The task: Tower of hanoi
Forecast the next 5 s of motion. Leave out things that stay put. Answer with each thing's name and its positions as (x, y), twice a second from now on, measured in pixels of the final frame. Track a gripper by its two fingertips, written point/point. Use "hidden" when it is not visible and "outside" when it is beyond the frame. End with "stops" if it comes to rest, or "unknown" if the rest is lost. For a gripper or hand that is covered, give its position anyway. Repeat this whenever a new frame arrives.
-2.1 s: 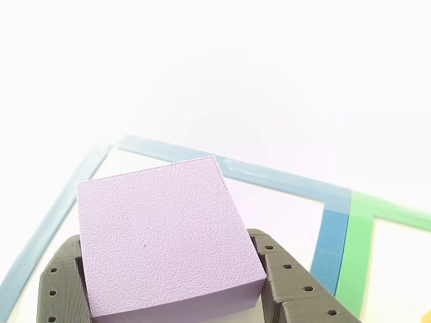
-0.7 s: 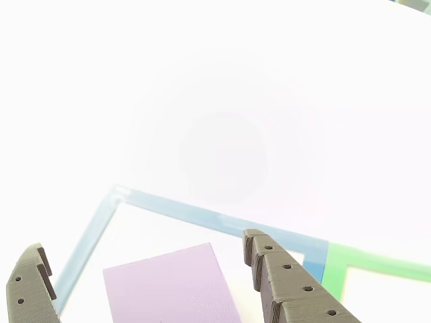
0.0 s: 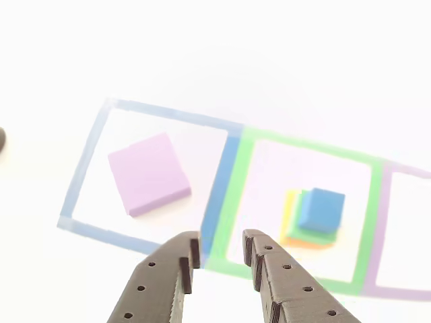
purple square block: (150, 175) (97, 165) (57, 191) (29, 225) hidden hidden hidden (1, 270) (5, 273) (24, 265) (47, 255)
small blue cube: (321, 211) (225, 164) (179, 176) (163, 216) (164, 250) (164, 267) (184, 254) (203, 248) (209, 253) stops
green square block: (315, 219) (225, 172) (183, 185) (170, 226) (173, 268) (174, 291) (192, 280) (209, 275) (216, 281) hidden hidden
robot gripper: (196, 233)/(247, 231) (208, 235)/(247, 231) (139, 238)/(247, 231) (48, 243)/(247, 231) (34, 248)/(248, 231) (27, 250)/(248, 231) (42, 245)/(247, 231) (78, 240)/(248, 231) (141, 234)/(249, 231) (159, 233)/(249, 231) (165, 233)/(250, 231)

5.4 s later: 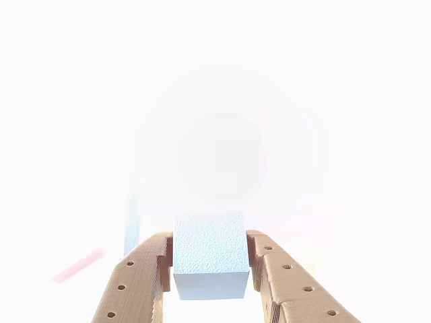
purple square block: (66, 246) (137, 199) (209, 152) (219, 209) (217, 272) (214, 303) (210, 302) (205, 295) (206, 294) (207, 295) (214, 322)
small blue cube: (211, 255) (211, 255) (211, 255) (211, 255) (211, 255) (211, 255) (211, 255) (211, 255) (211, 257) (211, 261) (210, 308)
green square block: hidden hidden (345, 193) (364, 225) hidden hidden hidden hidden hidden hidden hidden
robot gripper: (170, 233)/(250, 231) (170, 233)/(250, 231) (170, 233)/(250, 231) (170, 233)/(250, 231) (170, 233)/(250, 231) (170, 233)/(250, 231) (170, 233)/(250, 231) (170, 233)/(250, 231) (157, 234)/(249, 231) (125, 237)/(249, 231) (91, 239)/(249, 231)

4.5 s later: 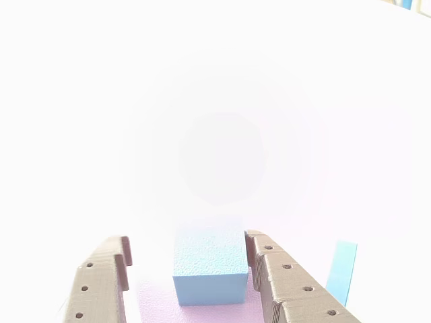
purple square block: (207, 295) (214, 322) (164, 312) (101, 221) (71, 197) (33, 225) hidden hidden hidden hidden (0, 272)
small blue cube: (211, 261) (210, 308) (156, 304) (95, 212) (65, 188) (26, 214) hidden hidden hidden hidden hidden
green square block: hidden hidden hidden (222, 211) (197, 192) (168, 211) (147, 287) (141, 290) (137, 268) (151, 262) (175, 257)
robot gripper: (125, 237)/(249, 231) (91, 239)/(249, 231) (176, 235)/(249, 231) (206, 235)/(248, 231) (160, 234)/(248, 231) (89, 238)/(247, 231) (35, 249)/(248, 231) (26, 252)/(249, 231) (26, 252)/(249, 231) (35, 249)/(249, 231) (52, 244)/(248, 231)

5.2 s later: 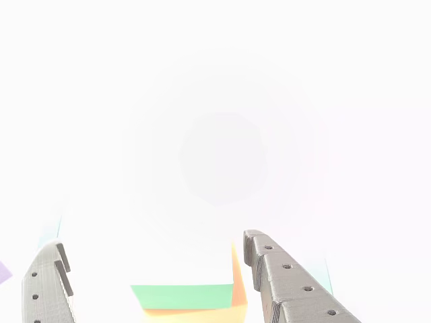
purple square block: (0, 272) (0, 265) (0, 264) (2, 271) (3, 278) (9, 241) (3, 235) (0, 253) hidden hidden hidden
small blue cube: hidden hidden hidden hidden (0, 267) (3, 234) (0, 229) hidden hidden hidden hidden
green square block: (184, 252) (191, 244) (195, 242) stops
robot gripper: (59, 242)/(248, 231) (102, 236)/(248, 231) (139, 233)/(251, 231) stops

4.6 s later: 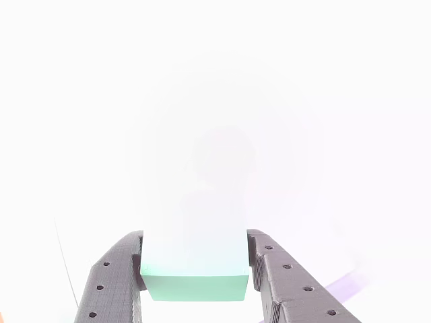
purple square block: hidden hidden hidden hidden hidden (94, 145) (147, 132) (179, 157) (173, 213) (168, 268) (172, 283)
small blue cube: hidden hidden hidden hidden hidden (86, 130) (142, 117) (175, 137) (168, 186) (161, 235) (164, 250)
green square block: (195, 242) (195, 242) (193, 246) (186, 261) (207, 242) (320, 171) (402, 183) hidden hidden hidden hidden
robot gripper: (139, 233)/(251, 231) (139, 233)/(251, 231) (129, 234)/(250, 231) (95, 236)/(247, 231) (156, 234)/(247, 231) (209, 235)/(248, 231) (211, 235)/(248, 231) (172, 238)/(248, 231) (107, 244)/(247, 231) (42, 249)/(247, 231) (31, 250)/(247, 231)

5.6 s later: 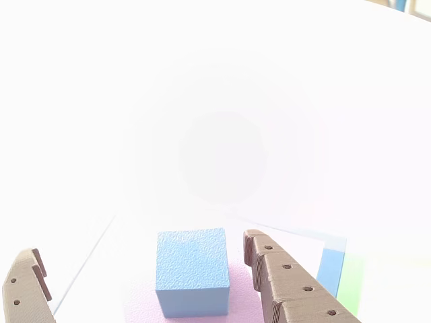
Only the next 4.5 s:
purple square block: (197, 301) (195, 301) (198, 293) (201, 286) (202, 287) (201, 302) (150, 238) (78, 200) (28, 213) hidden
small blue cube: (193, 272) (193, 270) (198, 263) (205, 258) (211, 255) stops
green square block: hidden hidden hidden hidden hidden hidden (395, 250) (332, 194) (258, 156) (226, 202)
robot gripper: (35, 249)/(247, 231) (44, 246)/(247, 231) (84, 238)/(247, 231) (134, 233)/(248, 231) (170, 232)/(250, 231) stops

